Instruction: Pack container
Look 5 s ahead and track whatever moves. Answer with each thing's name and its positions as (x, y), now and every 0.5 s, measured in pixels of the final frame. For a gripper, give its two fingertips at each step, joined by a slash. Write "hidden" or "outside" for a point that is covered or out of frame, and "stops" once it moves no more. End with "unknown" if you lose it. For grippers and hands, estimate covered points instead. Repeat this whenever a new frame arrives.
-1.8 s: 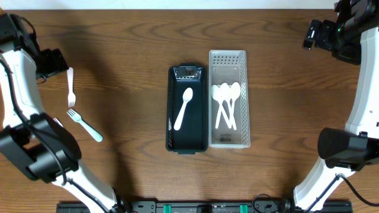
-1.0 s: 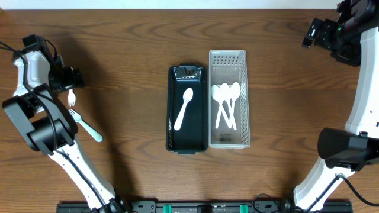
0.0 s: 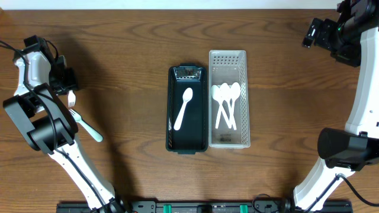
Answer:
white plastic fork: (71, 88) (70, 88) (118, 62) (167, 69) (190, 92) (193, 104) (194, 108) stops
robot's left gripper: (66, 93)/(77, 90) (69, 92)/(71, 91) (101, 49)/(103, 49) (179, 71)/(181, 71) (191, 101)/(193, 101) (177, 102)/(191, 104) (74, 75)/(102, 67) (40, 123)/(59, 102) (67, 135)/(84, 115) (75, 132)/(91, 113) (79, 128)/(89, 117)
robot's right gripper: (304, 44)/(336, 58) (304, 44)/(336, 58) (305, 43)/(338, 57) (307, 44)/(341, 56) (307, 45)/(341, 56) (309, 46)/(343, 56) stops

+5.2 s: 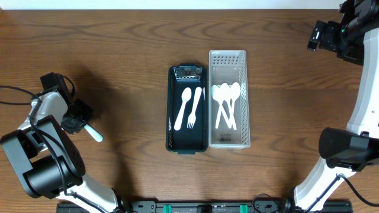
light blue plastic fork: (85, 125) (91, 124) (145, 91) (180, 102) (188, 111) stops
white plastic fork: hidden hidden (65, 138) (65, 138) (65, 138) (65, 138) (65, 138) (65, 138) (65, 138) (66, 137) (70, 131)
robot's left gripper: (83, 126)/(88, 121) (85, 123)/(87, 122) (140, 70)/(142, 69) (187, 97)/(189, 98) (179, 105)/(189, 107) (101, 71)/(120, 68) (18, 124)/(32, 110) (49, 141)/(60, 129) (54, 141)/(67, 129) (61, 135)/(67, 130) (66, 134)/(68, 133)

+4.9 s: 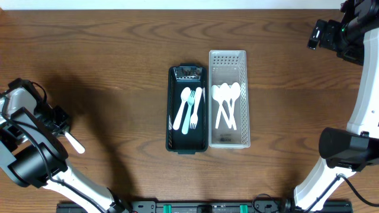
white plastic fork: (67, 135) (79, 115) (147, 96) (178, 97) (182, 104) stops
robot's left gripper: (65, 134)/(67, 132) (78, 104)/(80, 103) (159, 70)/(161, 70) (181, 91)/(182, 91) (175, 94)/(186, 97) (118, 13)/(153, 14) (58, 23)/(91, 15) (81, 77)/(112, 70) (83, 109)/(118, 103) (86, 116)/(120, 111) (94, 138)/(126, 134)
robot's right gripper: (310, 45)/(344, 57) (311, 40)/(345, 52) (312, 35)/(346, 47) (305, 43)/(338, 54) (303, 44)/(335, 55) outside outside (288, 45)/(321, 45) (288, 85)/(323, 86) (285, 115)/(320, 116) (280, 143)/(312, 143)

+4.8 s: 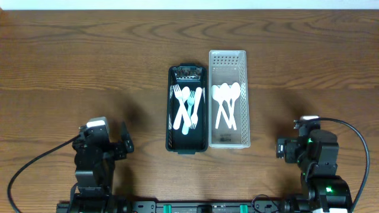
robot's left gripper: (92, 129)/(124, 124) (96, 149)/(127, 145) (97, 151)/(128, 147) (97, 151)/(128, 147) (97, 151)/(128, 147) (96, 150)/(127, 146) (87, 120)/(121, 116) (98, 123)/(129, 120) stops
robot's right gripper: (281, 135)/(313, 136) (281, 144)/(314, 144) (282, 110)/(318, 109) (272, 120)/(305, 116) stops

